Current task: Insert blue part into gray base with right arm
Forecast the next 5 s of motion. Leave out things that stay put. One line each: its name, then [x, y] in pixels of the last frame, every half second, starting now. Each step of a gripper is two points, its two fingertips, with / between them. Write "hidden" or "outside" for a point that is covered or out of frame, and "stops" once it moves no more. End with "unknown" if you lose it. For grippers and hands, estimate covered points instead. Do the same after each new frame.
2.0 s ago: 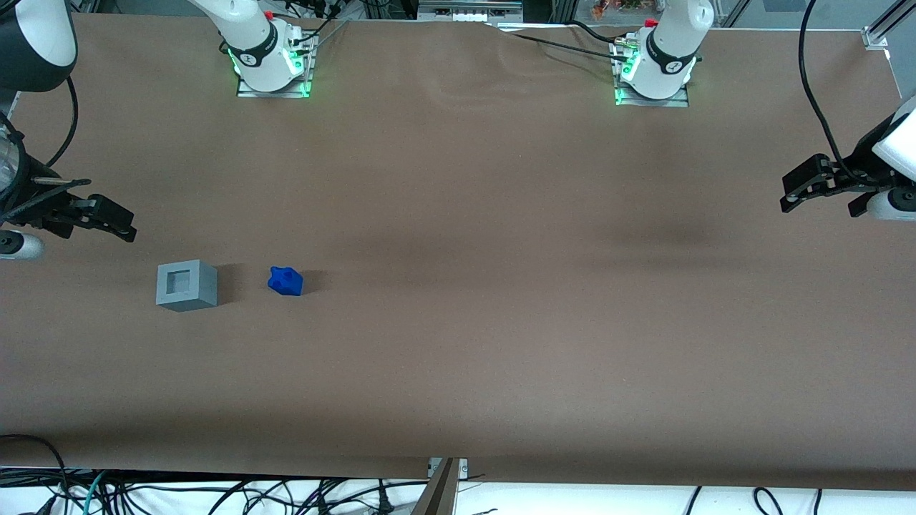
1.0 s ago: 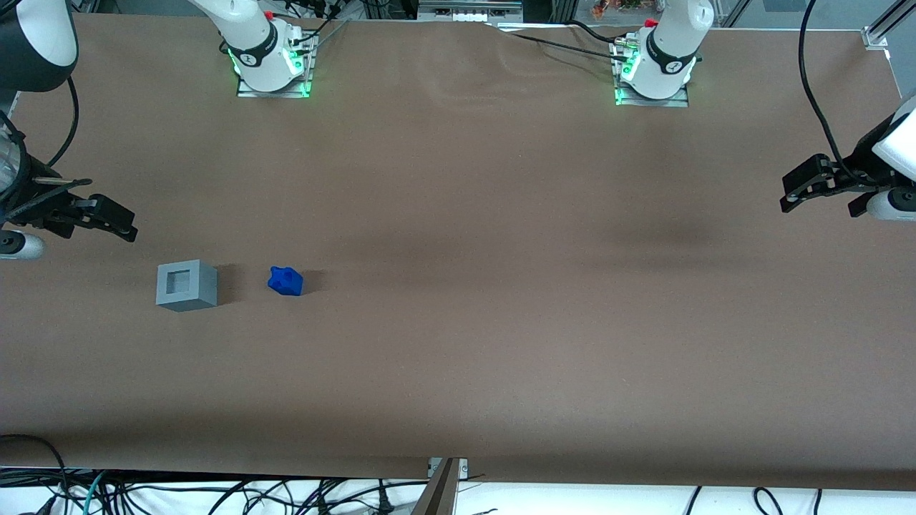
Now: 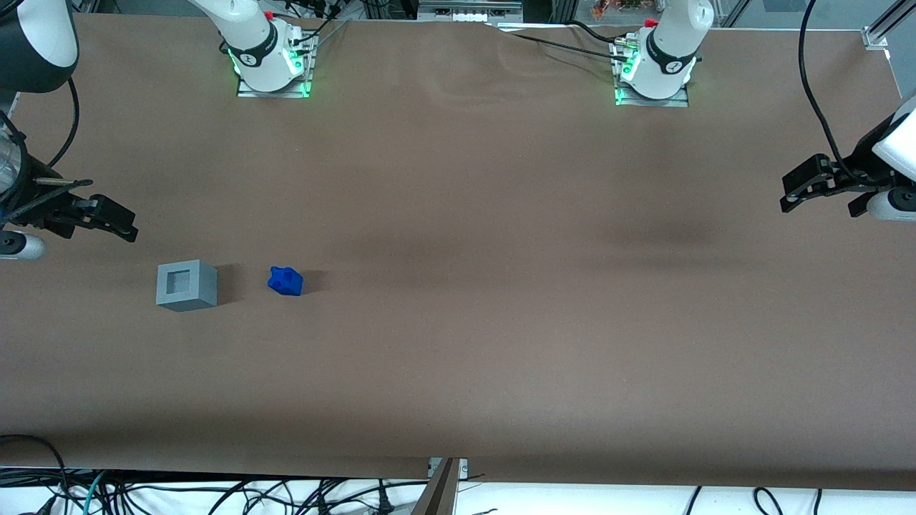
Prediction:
blue part: [285, 280] [285, 280] [285, 280] [285, 280] [285, 280] [285, 280] [285, 280] [285, 280] [284, 281] [281, 284] [244, 284]
gripper: [74, 234]/[132, 237] [75, 234]/[132, 237] [75, 234]/[132, 237] [77, 234]/[135, 237] [127, 247]/[180, 248] [205, 283]/[252, 282] [246, 287]/[288, 289] [255, 283]/[294, 285] [258, 279]/[295, 281] [268, 279]/[289, 280] [230, 291]/[253, 289]

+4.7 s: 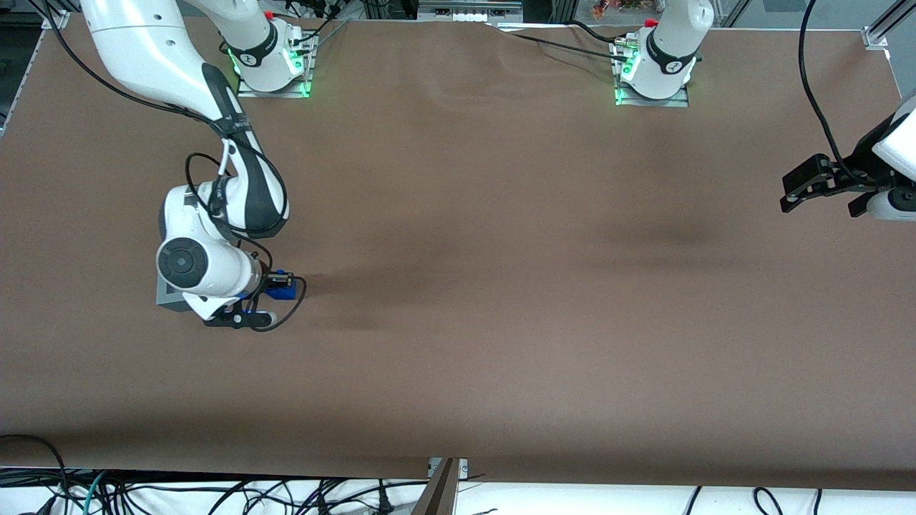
blue part: [279, 285] [217, 284] [164, 282] [168, 282] [172, 282] [170, 281] [167, 279] [167, 279] [170, 277] stops
gripper: [264, 283]/[285, 283] [193, 290]/[217, 288] [141, 281]/[165, 276] [148, 281]/[170, 276] [150, 282]/[173, 277] [143, 280]/[165, 276] [144, 279]/[166, 276] [145, 279]/[167, 276] [151, 275]/[173, 272] stops

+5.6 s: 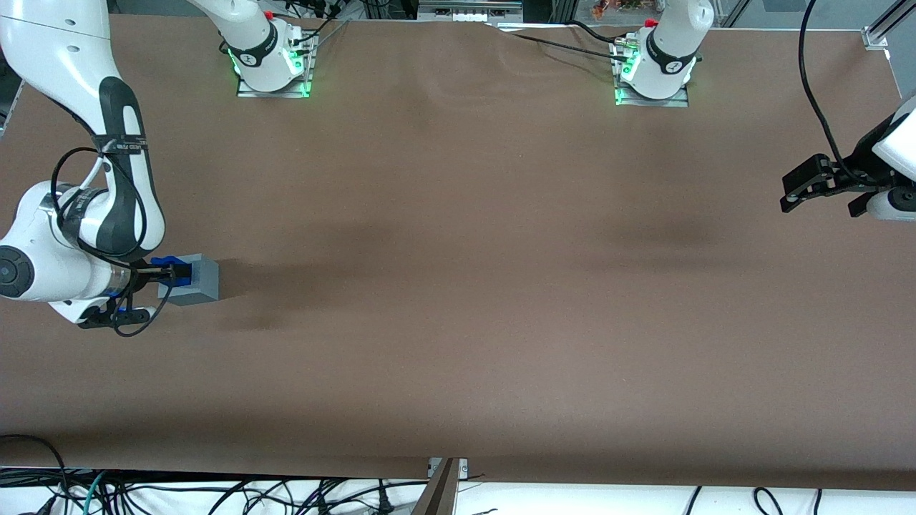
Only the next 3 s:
gripper: [148, 277]/[187, 273] [117, 288]/[162, 283] [72, 281]/[125, 274] [29, 270]/[92, 260] [24, 240]/[86, 230] [34, 237]/[96, 227] [32, 236]/[94, 227]

